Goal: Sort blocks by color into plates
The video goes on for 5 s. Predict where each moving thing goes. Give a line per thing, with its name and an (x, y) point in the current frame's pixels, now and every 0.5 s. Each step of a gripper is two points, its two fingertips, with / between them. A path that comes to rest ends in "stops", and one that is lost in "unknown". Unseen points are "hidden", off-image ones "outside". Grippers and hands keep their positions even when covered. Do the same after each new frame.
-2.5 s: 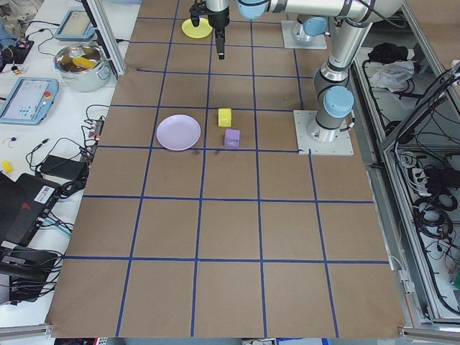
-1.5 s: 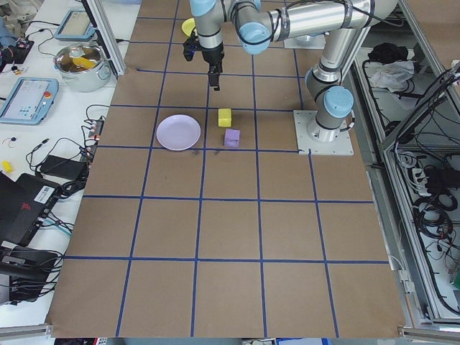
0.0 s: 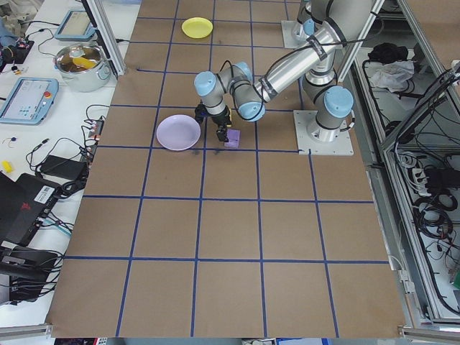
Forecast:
purple block: (232, 139) (233, 138) (234, 138) (234, 137) (228, 130) (215, 129) (203, 129) (192, 130) (182, 131) stops
robot's left gripper: (226, 141)/(229, 126) (231, 142)/(233, 129) (232, 138)/(233, 136) (234, 137)/(235, 134) (227, 130)/(228, 127) (206, 127)/(207, 124) (190, 128)/(191, 126) (184, 131)/(185, 128) (181, 137)/(184, 127) (181, 137)/(183, 124) (180, 128)/(182, 113)

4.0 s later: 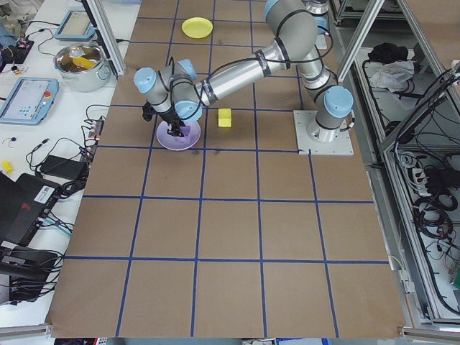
yellow block: (225, 118) (225, 118) (225, 118) (225, 118) (225, 118) (225, 118) (225, 118) (225, 118) (226, 117) (228, 107) (233, 77)
robot's left gripper: (181, 137)/(184, 127) (181, 137)/(183, 124) (180, 129)/(182, 114) (185, 109)/(186, 94) (205, 114)/(205, 99) (214, 120)/(215, 105) (218, 123)/(218, 108) (224, 123)/(224, 113) (225, 118)/(226, 115) (233, 99)/(233, 97) (233, 77)/(233, 74)

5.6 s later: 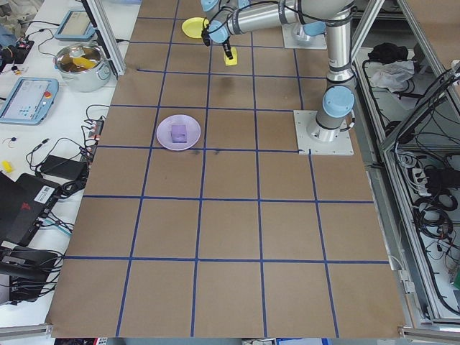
robot's left gripper: (232, 56)/(231, 54) (234, 53)/(233, 51) (234, 57)/(232, 48) (233, 57)/(230, 46) (225, 53)/(223, 41) (211, 60)/(210, 44) (203, 82)/(204, 67) (209, 68)/(210, 53) (211, 57)/(213, 43) (211, 57)/(212, 43) (205, 56)/(206, 42)
robot's right gripper: outside outside outside outside outside outside (225, 10)/(218, 2) (233, 36)/(225, 29) (237, 46)/(229, 40) (236, 54)/(228, 48) (238, 57)/(230, 51)

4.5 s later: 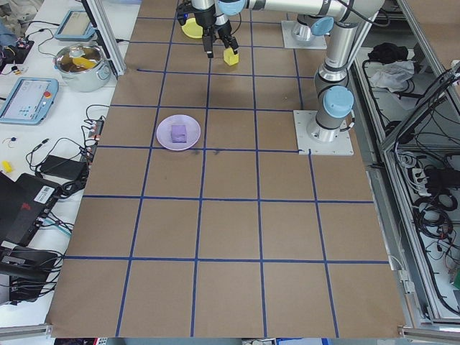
yellow block: (231, 56) (231, 56) (231, 57) (229, 55) (223, 48) (212, 33) (201, 18) (198, 19) (197, 23) stops
robot's right gripper: (236, 54)/(228, 48) (238, 57)/(230, 51) (239, 59)/(233, 54) (234, 57)/(234, 57) (226, 46)/(226, 46) (211, 21)/(211, 21) (202, 15)/(202, 15) (199, 20)/(197, 16) (201, 22)/(196, 13) (202, 15)/(196, 6) outside

